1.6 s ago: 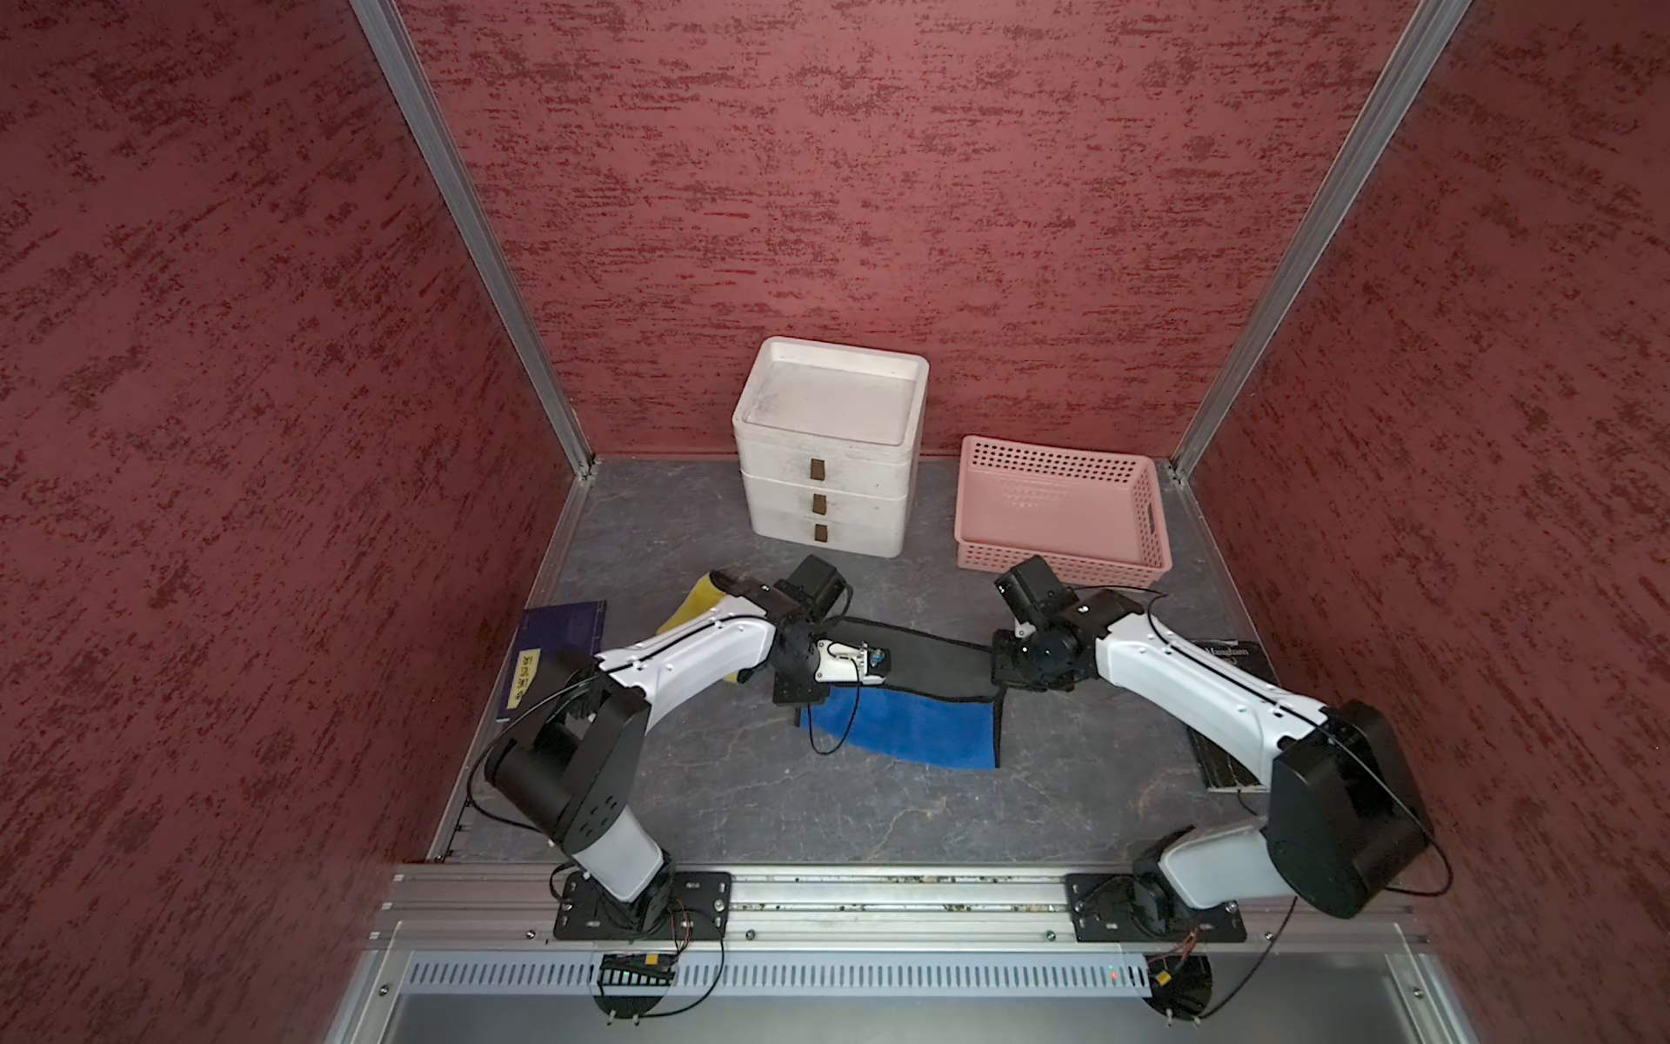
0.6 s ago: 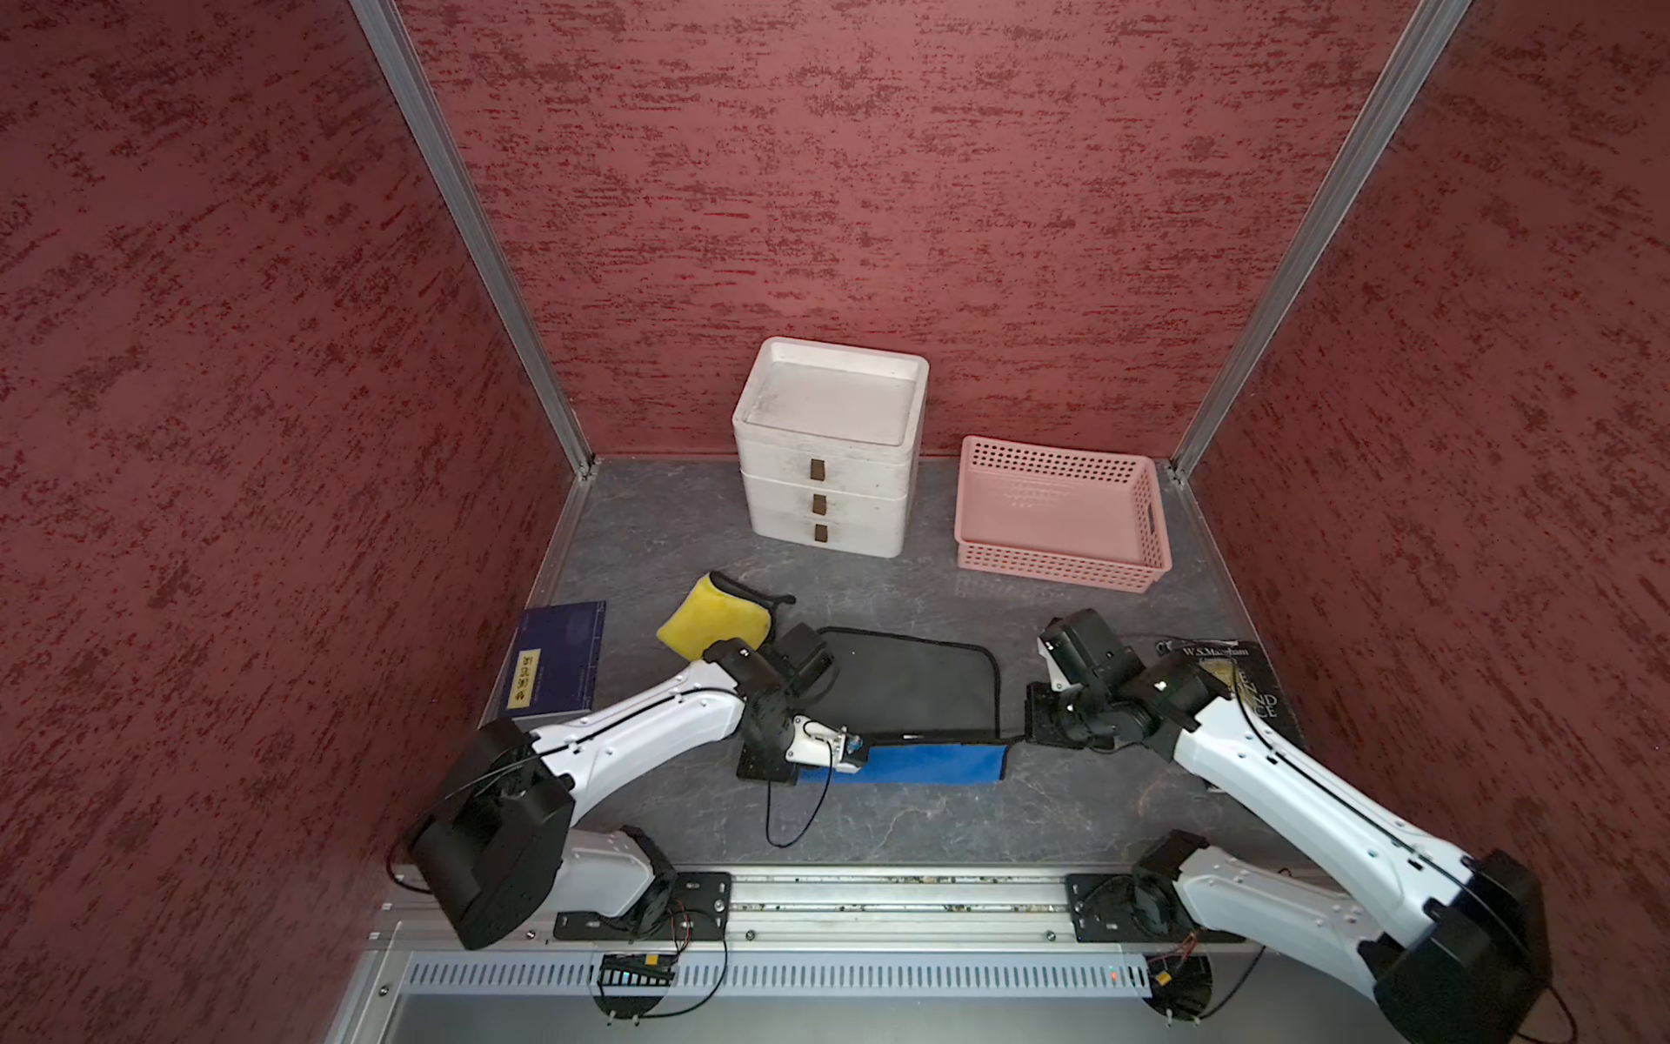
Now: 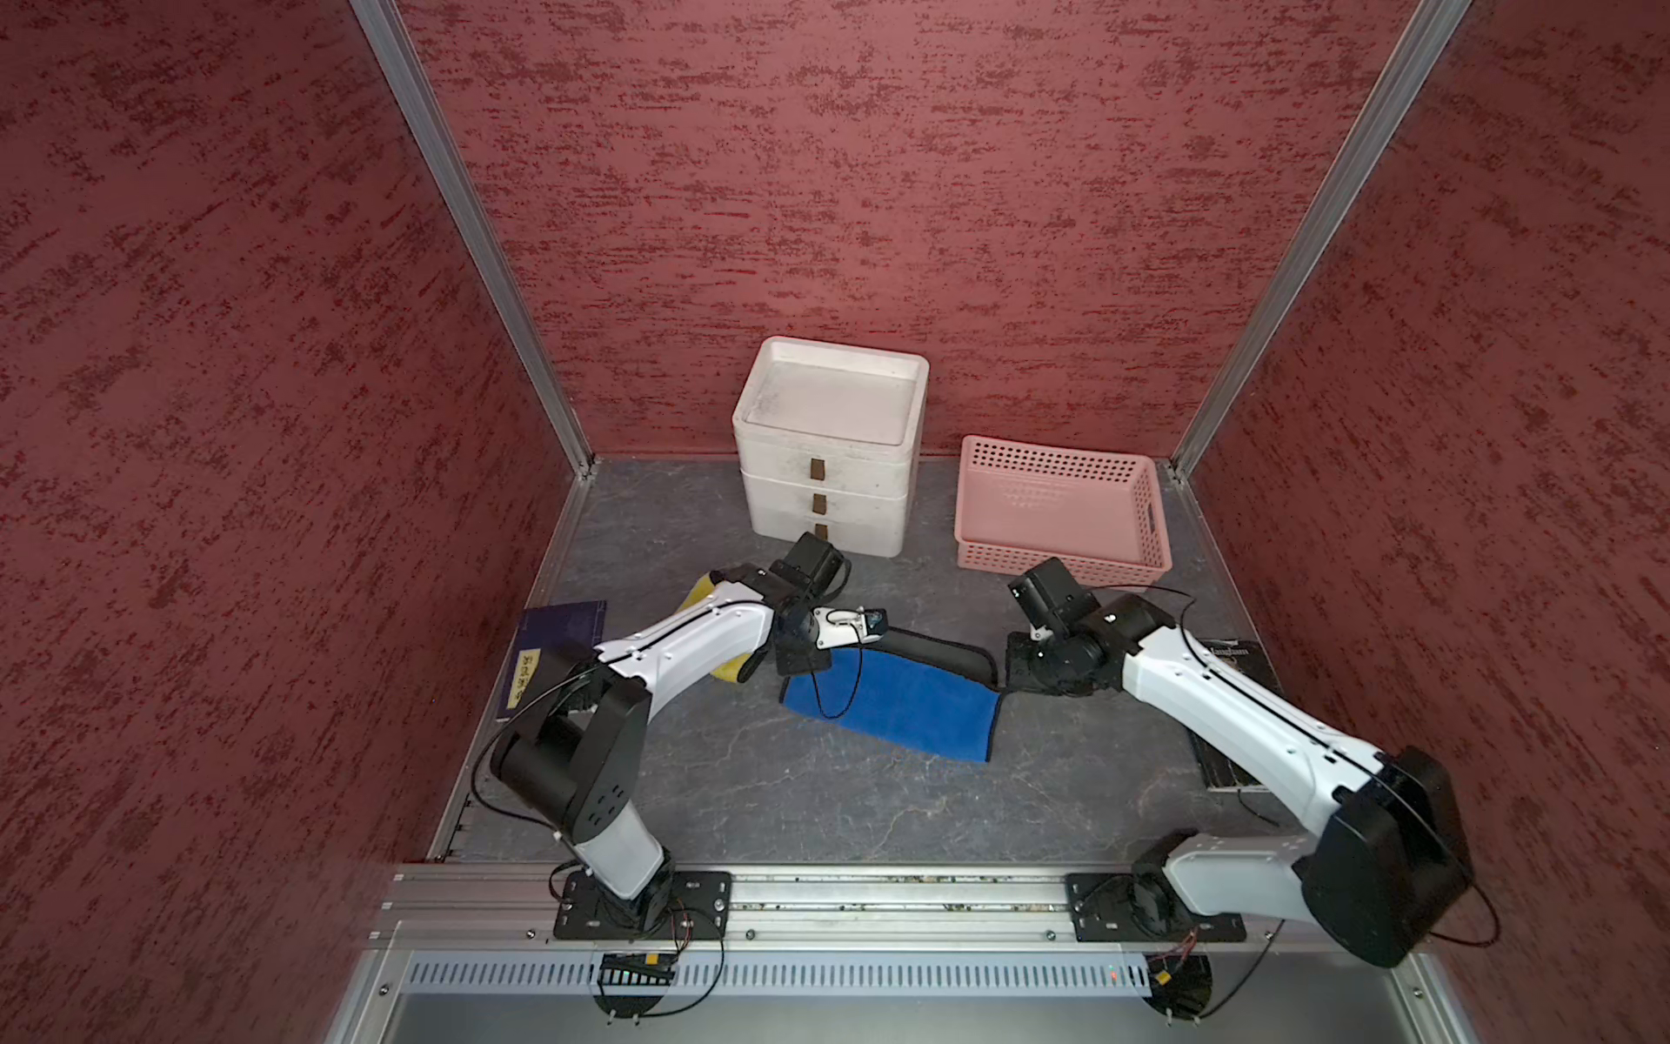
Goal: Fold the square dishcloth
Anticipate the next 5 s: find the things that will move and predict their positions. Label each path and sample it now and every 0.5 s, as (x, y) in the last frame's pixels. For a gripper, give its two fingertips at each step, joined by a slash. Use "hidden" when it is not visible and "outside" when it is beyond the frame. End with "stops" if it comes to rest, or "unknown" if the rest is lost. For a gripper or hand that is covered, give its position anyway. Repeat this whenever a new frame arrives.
blue and grey dishcloth: (898, 692) (898, 682) (897, 675) (898, 673) (902, 678) (899, 690) (899, 694) (904, 687) (907, 687) (892, 703) (887, 743)
robot's left gripper: (814, 648)/(815, 649) (820, 625)/(820, 626) (822, 608)/(824, 621) (810, 558)/(823, 598) (795, 626)/(804, 660) (837, 575)/(843, 612) (835, 588)/(843, 635) (911, 739)/(905, 791) (919, 738)/(914, 783) (891, 773)/(890, 776) (888, 784)/(888, 787)
robot's right gripper: (1023, 675)/(1025, 675) (1022, 650)/(1024, 651) (1007, 645)/(1036, 651) (973, 601)/(993, 604) (979, 664)/(982, 664) (965, 767)/(967, 767) (928, 679)/(930, 679) (901, 643)/(903, 643) (904, 643)/(906, 643) (915, 650)/(916, 650) (894, 734)/(896, 734)

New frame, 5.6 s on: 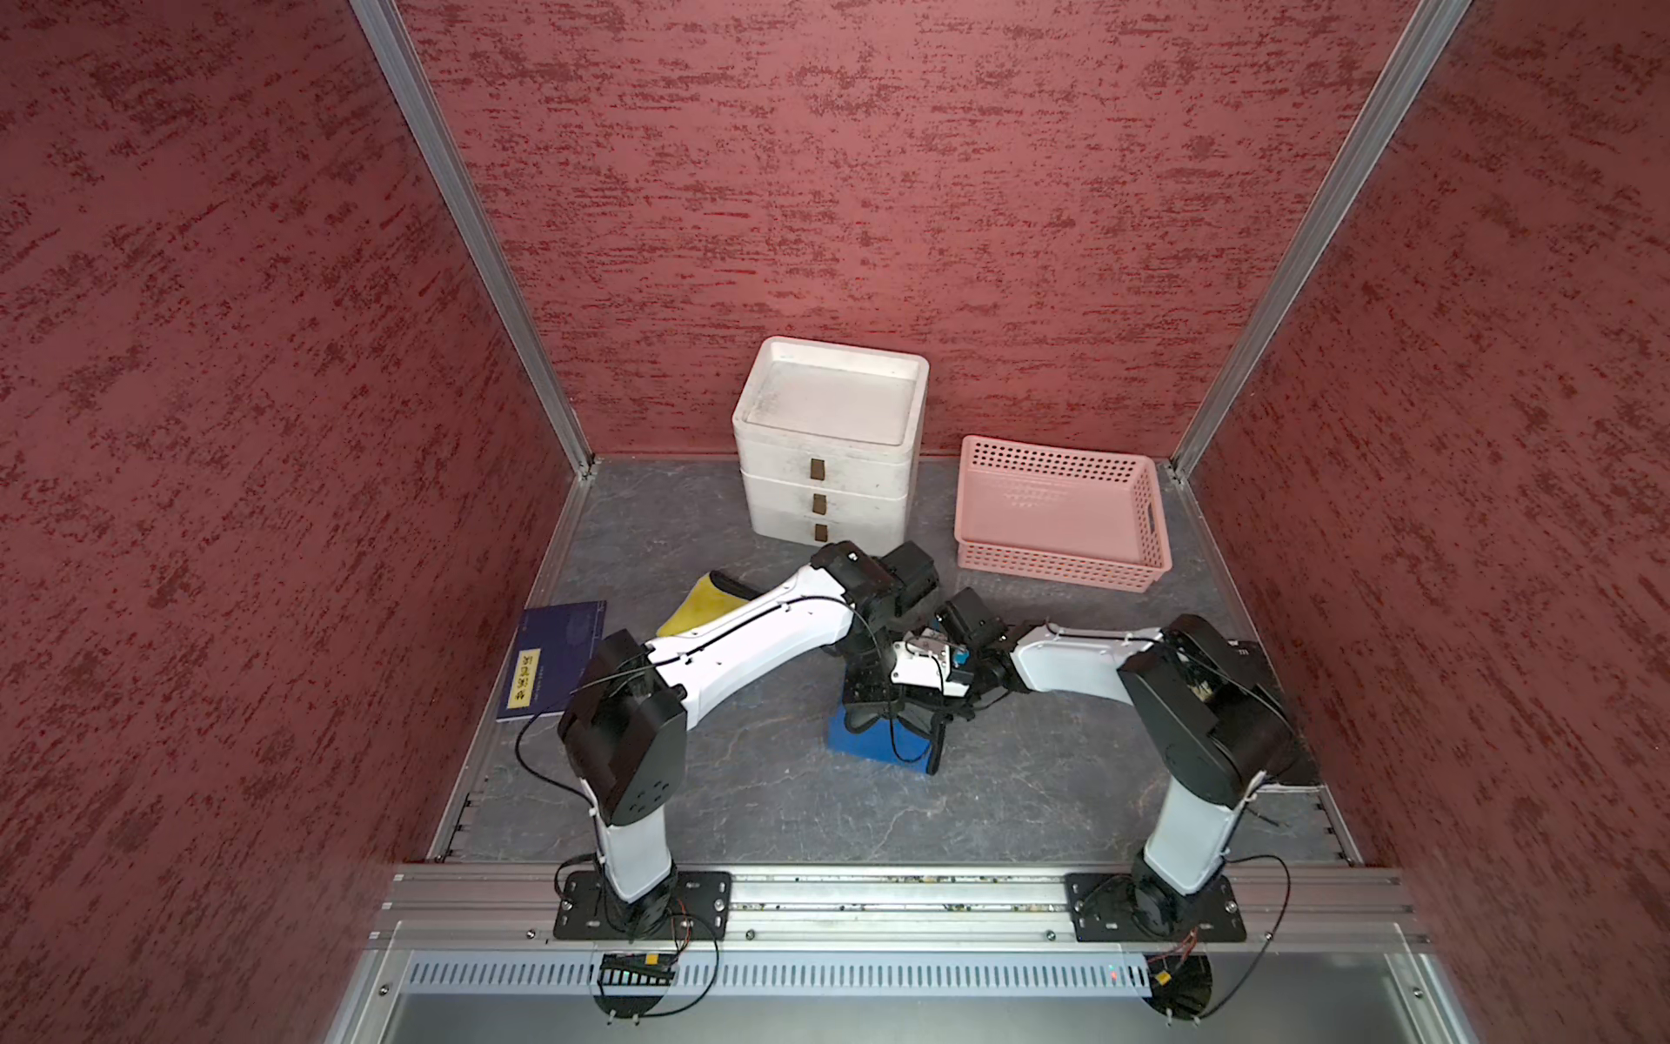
blue and grey dishcloth: (887, 728) (888, 713) (892, 704) (892, 699) (889, 695) (886, 694) (885, 686) (900, 684) stops
robot's left gripper: (889, 712)/(889, 714) (889, 670)/(889, 673) (902, 670)/(902, 672) (908, 613)/(903, 669) (883, 630)/(885, 644) (881, 617)/(888, 642) (799, 542)/(838, 591) (651, 557)/(717, 566) (665, 593)/(727, 597) (652, 577)/(714, 575) (655, 577)/(716, 577)
robot's right gripper: (895, 718)/(897, 718) (920, 675)/(922, 676) (990, 673)/(992, 674) (978, 686)/(981, 687) (917, 694)/(918, 695) (902, 690)/(903, 690) (879, 717)/(897, 725) (1021, 537)/(1082, 552) (1093, 598)/(1160, 616) (1077, 577)/(1141, 585) (1075, 577)/(1139, 585)

